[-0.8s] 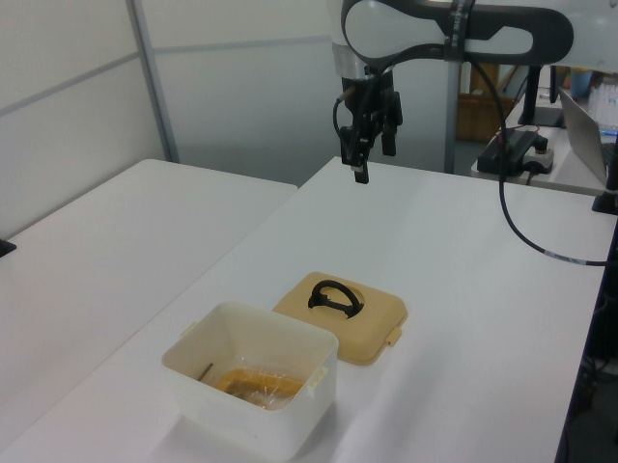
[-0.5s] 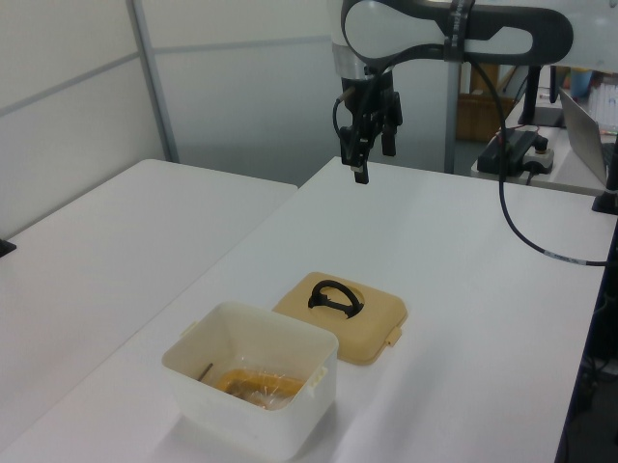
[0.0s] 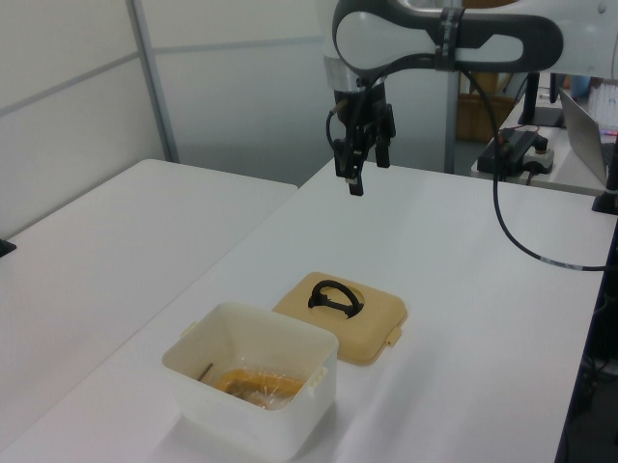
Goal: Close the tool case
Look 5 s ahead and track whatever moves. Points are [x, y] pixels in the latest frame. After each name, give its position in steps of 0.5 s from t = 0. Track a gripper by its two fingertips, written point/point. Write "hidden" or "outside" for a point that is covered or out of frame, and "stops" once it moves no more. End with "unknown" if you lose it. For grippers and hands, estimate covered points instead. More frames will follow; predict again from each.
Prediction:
tan lid with black handle: [340, 316] [340, 316] [340, 316] [340, 316] [340, 316] [340, 316] [338, 320] [338, 319] [338, 287] [333, 260] [317, 260]
gripper: [383, 167]/[359, 194] [365, 196]/[340, 221] [361, 235]/[338, 262] [358, 256]/[335, 284] [360, 263]/[339, 289] [355, 273]/[336, 299] [340, 288]/[328, 304] [336, 294]/[334, 298] [340, 272]/[337, 276] [338, 224]/[335, 227] [323, 226]/[320, 229]

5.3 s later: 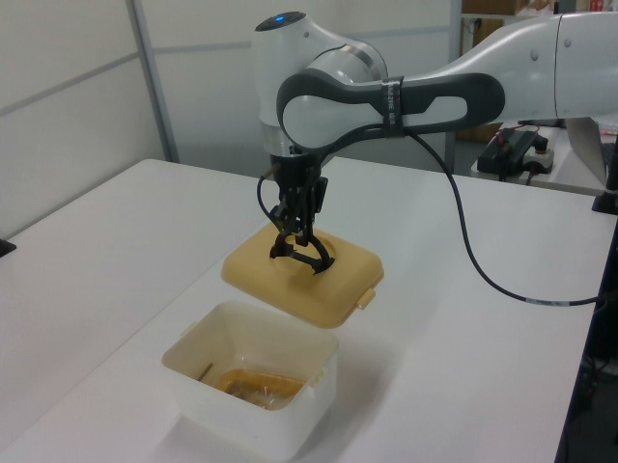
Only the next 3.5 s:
tan lid with black handle: [302, 273] [284, 297] [270, 326] [260, 343] [250, 347] [250, 354] stops
gripper: [308, 240]/[304, 243] [289, 262]/[286, 265] [273, 286]/[269, 290] [264, 305]/[260, 309] [254, 306]/[250, 310] [251, 314]/[247, 318] [250, 311]/[239, 320] [259, 298]/[228, 325]

